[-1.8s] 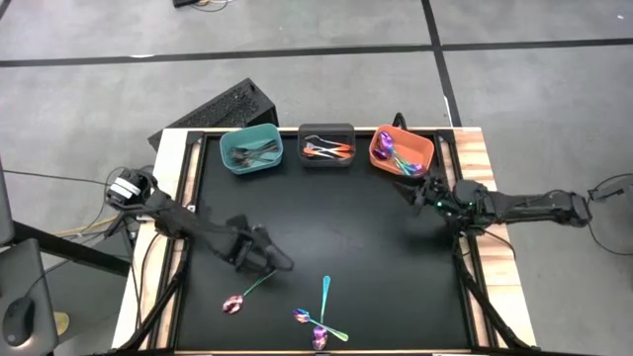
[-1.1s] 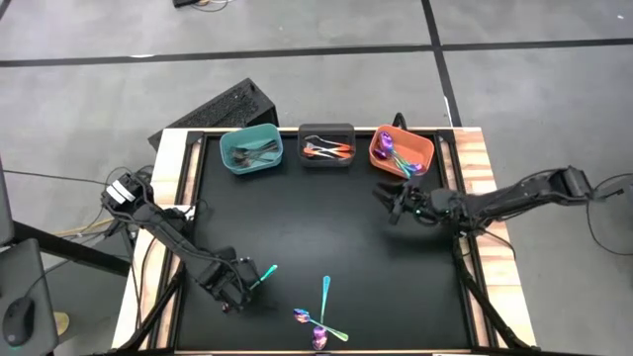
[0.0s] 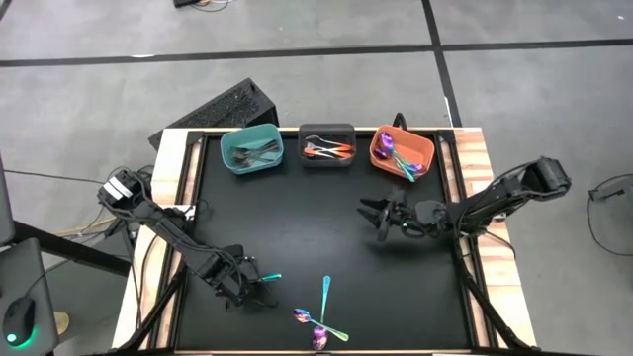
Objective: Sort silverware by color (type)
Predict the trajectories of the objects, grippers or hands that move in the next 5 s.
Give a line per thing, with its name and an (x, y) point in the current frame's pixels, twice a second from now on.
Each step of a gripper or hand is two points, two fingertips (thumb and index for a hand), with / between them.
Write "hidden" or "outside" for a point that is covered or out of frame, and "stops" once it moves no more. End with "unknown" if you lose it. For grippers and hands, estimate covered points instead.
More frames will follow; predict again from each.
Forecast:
iridescent spoon with pink bowl: (252, 283) (279, 262) (299, 241) (307, 234) (307, 234) (310, 232) (346, 208) (393, 175) (399, 162) stops
left gripper: (243, 287)/(242, 283) (273, 264)/(274, 260) (296, 243)/(297, 238) (302, 235)/(303, 229) (302, 240)/(305, 228) (301, 241)/(306, 222) (290, 233)/(294, 213) (278, 225)/(280, 205) (284, 234)/(287, 214) (284, 246)/(288, 227) (290, 275)/(295, 258)
right gripper: (360, 200)/(356, 209) (336, 214)/(333, 226) (324, 218)/(321, 229) (309, 223)/(307, 234) (309, 227)/(308, 233) (310, 225)/(310, 229) (344, 206)/(345, 210) (390, 180)/(392, 184) (397, 168)/(401, 171) (390, 173)/(397, 176) (375, 201)/(379, 206)

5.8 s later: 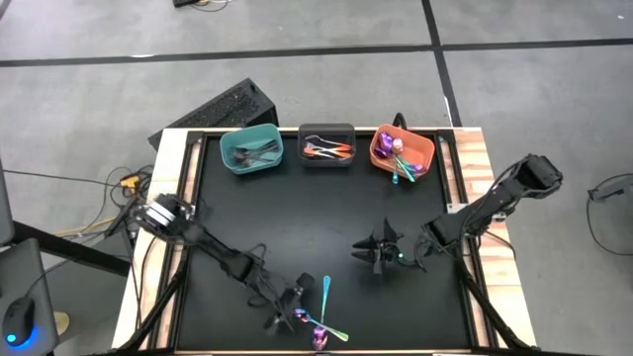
iridescent spoon with green handle: (320, 324) (320, 317) (318, 313) (330, 276) (333, 274) (357, 256) (387, 210) (399, 167) (398, 153) stops
left gripper: (299, 322)/(306, 308) (307, 316)/(309, 311) (308, 311)/(310, 307) (321, 275)/(323, 270) (326, 274)/(329, 268) (331, 275)/(336, 262) (339, 266)/(340, 249) (341, 259)/(338, 242) (327, 285)/(334, 271) (316, 315)/(329, 305) (314, 329)/(327, 322)
right gripper: (351, 246)/(350, 254) (355, 252)/(354, 261) (355, 250)/(354, 260) (340, 265)/(341, 276) (337, 269)/(337, 274) (359, 252)/(360, 257) (388, 210)/(390, 214) (401, 170)/(405, 173) (390, 165)/(392, 173) (378, 185)/(374, 197) (372, 202)/(366, 214)

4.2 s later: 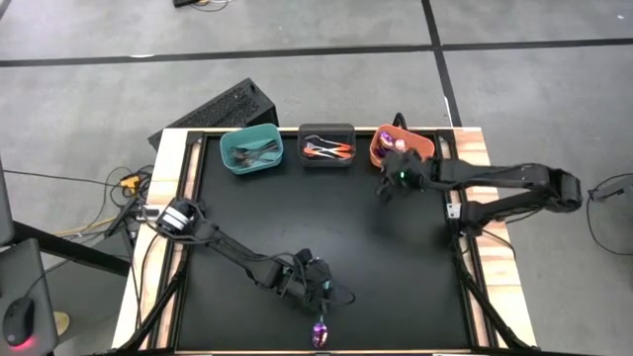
iridescent spoon with purple bowl and blue handle: (322, 315) (322, 315) (322, 315) (325, 316) (333, 318) (333, 318) (333, 318) (333, 318) (338, 310) (356, 241) (374, 199)
left gripper: (318, 303)/(331, 291) (314, 323)/(328, 315) (315, 330)/(327, 324) (320, 330)/(325, 328) (325, 333)/(330, 331) (325, 333)/(331, 331) (325, 332)/(331, 330) (325, 330)/(332, 328) (311, 326)/(322, 315) (306, 325)/(317, 310) (310, 322)/(320, 307)
right gripper: (384, 169)/(383, 181) (374, 195)/(369, 207) (372, 203)/(367, 215) (372, 208)/(367, 221) (372, 220)/(369, 233) (367, 250)/(366, 265) (351, 276)/(353, 284) (335, 302)/(340, 304) (339, 303)/(343, 307) (357, 238)/(357, 243) (375, 197)/(374, 202)

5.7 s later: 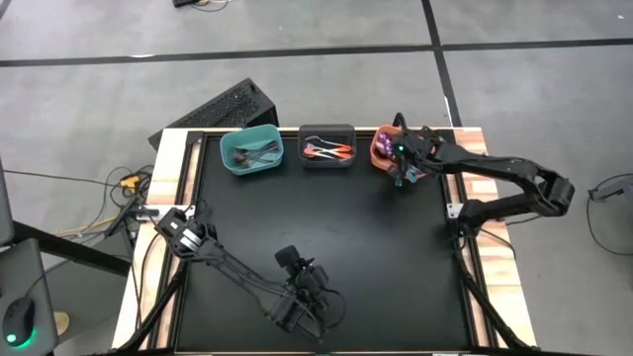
left gripper: (316, 318)/(327, 304) (331, 311)/(340, 296) (342, 290)/(349, 275) (329, 250)/(334, 237) (288, 213)/(291, 205) (254, 186)/(256, 183) (251, 189)/(252, 186) (248, 192)/(249, 189) (246, 196)/(247, 193) (247, 204)/(248, 201) (249, 211)/(249, 208)
right gripper: (399, 153)/(398, 160) (387, 197)/(387, 208) (381, 229)/(382, 241) (385, 231)/(386, 240) (394, 215)/(395, 222) (398, 207)/(399, 212) (396, 196)/(396, 202) (394, 188)/(395, 193) (393, 189)/(395, 192) (394, 193)/(395, 196) (395, 197)/(395, 200)

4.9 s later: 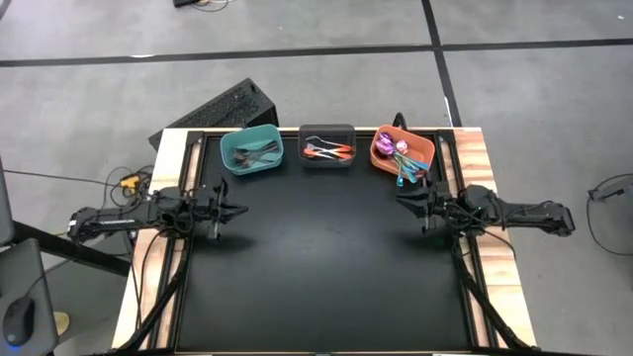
human hand: outside outside outside outside outside outside outside outside (37, 323)/(1, 320) (36, 325)/(5, 316) (35, 326)/(10, 310)

